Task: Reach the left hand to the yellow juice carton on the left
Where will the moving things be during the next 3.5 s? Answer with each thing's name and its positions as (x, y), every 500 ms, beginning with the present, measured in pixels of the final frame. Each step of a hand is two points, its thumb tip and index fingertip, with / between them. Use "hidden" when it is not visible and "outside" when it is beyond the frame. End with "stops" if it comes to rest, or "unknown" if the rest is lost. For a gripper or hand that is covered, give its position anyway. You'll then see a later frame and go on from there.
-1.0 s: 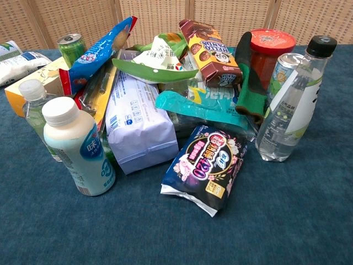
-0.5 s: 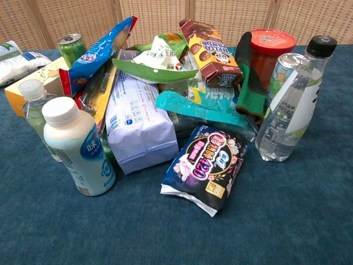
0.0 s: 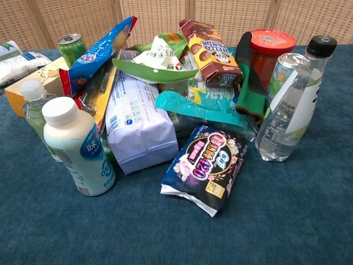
yellow juice carton: (40, 86) (40, 86) (39, 85) (37, 84) (36, 81) (36, 81) (37, 53) (39, 13)
left five-fingered robot hand: outside (21, 92)/(21, 31) (25, 98)/(26, 42) (23, 103)/(14, 48) (21, 97)/(15, 47) (27, 99)/(26, 59) (23, 77)/(22, 39) (17, 41)/(15, 1)

